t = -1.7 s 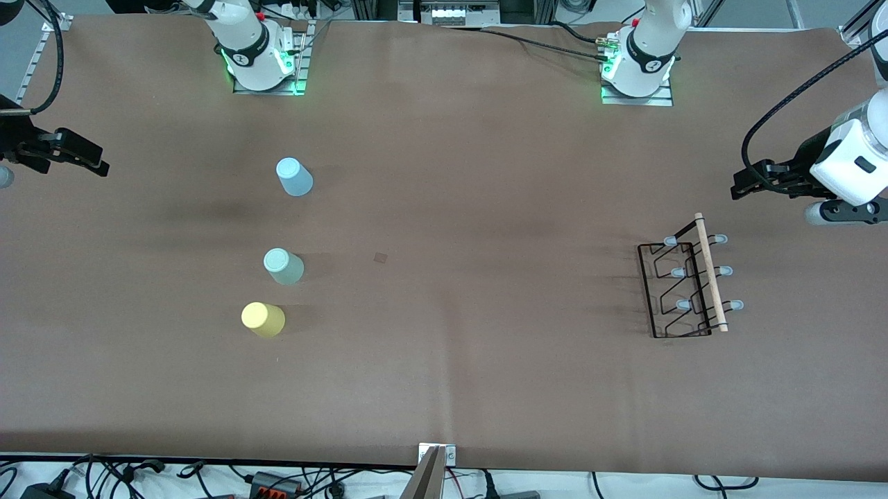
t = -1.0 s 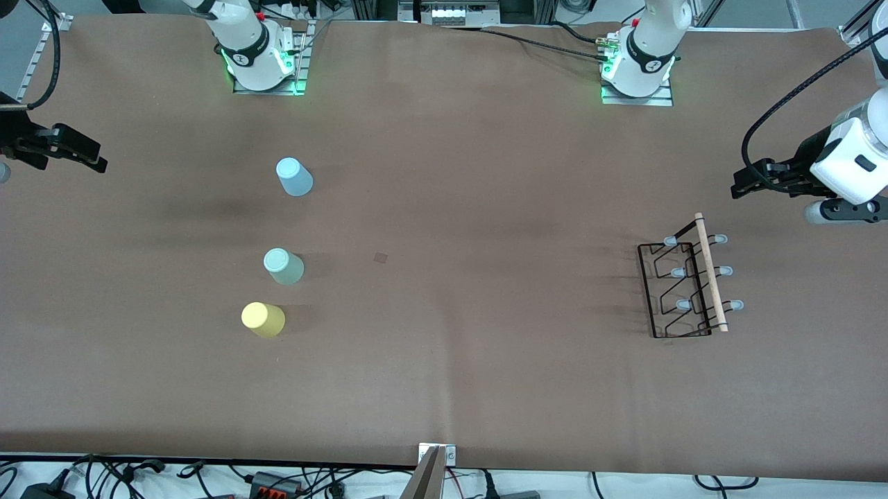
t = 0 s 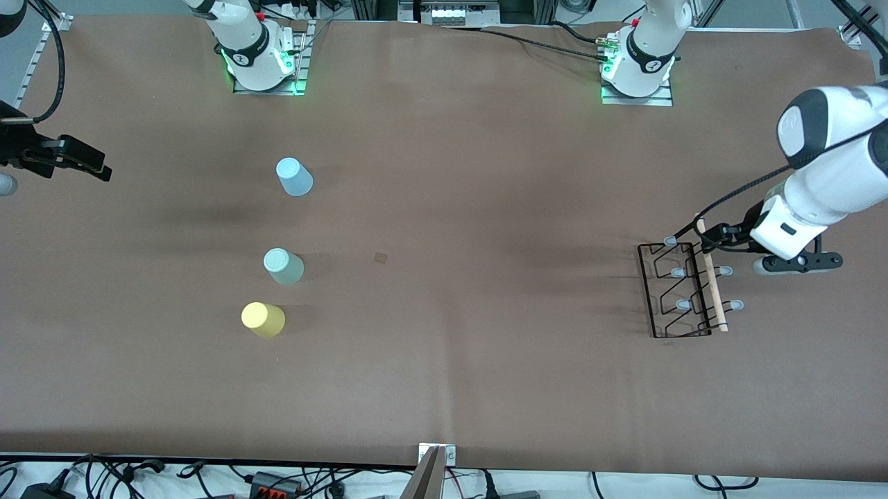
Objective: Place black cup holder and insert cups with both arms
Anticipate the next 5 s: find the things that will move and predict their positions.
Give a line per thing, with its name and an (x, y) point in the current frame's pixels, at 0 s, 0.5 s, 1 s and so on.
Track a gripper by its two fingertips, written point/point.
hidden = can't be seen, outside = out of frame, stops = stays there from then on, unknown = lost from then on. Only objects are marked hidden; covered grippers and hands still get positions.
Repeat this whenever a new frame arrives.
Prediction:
black wire cup holder: (687, 281) (687, 281) (674, 278) (599, 260) (525, 242) (464, 239) (442, 254) stops
pale green cup: (284, 266) (284, 266) (284, 266) (284, 266) (284, 266) (284, 266) (284, 266) (282, 266) (317, 240) (359, 209) (382, 210)
robot's left gripper: (705, 251)/(748, 248) (689, 268)/(723, 266) (695, 266)/(702, 266) (680, 260)/(684, 260) (554, 228)/(558, 228) (455, 215)/(460, 215) (434, 234)/(438, 234) (427, 239)/(439, 238) (502, 260)/(540, 254) (684, 278)/(734, 273) (781, 196)/(839, 191)
robot's right gripper: (54, 174)/(107, 177) (55, 175)/(108, 177) (76, 186)/(126, 188) (160, 217)/(206, 213) (222, 251)/(262, 251) (250, 260)/(286, 264) (258, 258)/(294, 263) (262, 256)/(293, 261) (258, 245)/(284, 247) (333, 199)/(363, 196) (382, 197)/(411, 193)

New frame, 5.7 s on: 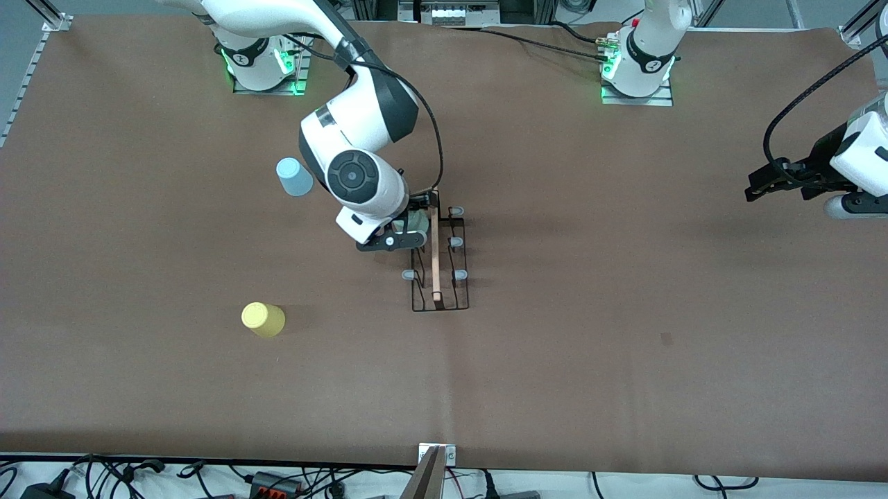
yellow cup: (264, 319) (264, 319) (264, 319) (264, 319) (263, 320) (262, 321) (266, 321) (285, 316) (356, 295) (400, 283) (405, 283)
robot's left gripper: (749, 196)/(801, 195) (764, 171)/(820, 170) (754, 183)/(808, 183) stops
robot's right gripper: (383, 210)/(423, 207) (279, 254)/(320, 263) (217, 302)/(253, 309) (226, 313)/(265, 316) (225, 325)/(264, 327) (225, 324)/(264, 326) (236, 318)/(268, 320) (263, 313)/(294, 309) (346, 281)/(378, 274) (379, 276)/(410, 270) (385, 280)/(415, 274)

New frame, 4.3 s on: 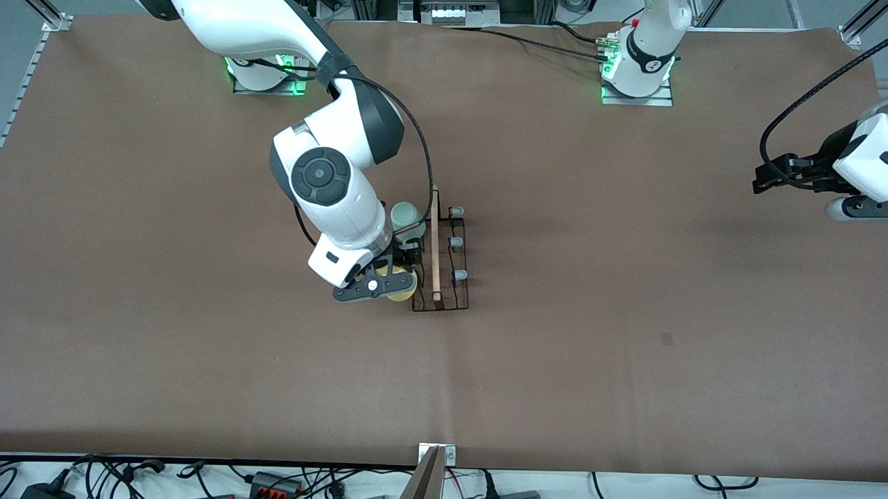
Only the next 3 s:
robot's right gripper: (375, 276)/(407, 270) (383, 279)/(413, 273) (391, 285)/(420, 279) (360, 279)/(404, 273) (205, 254)/(257, 257) (39, 244)/(94, 251) (21, 216)/(77, 220)

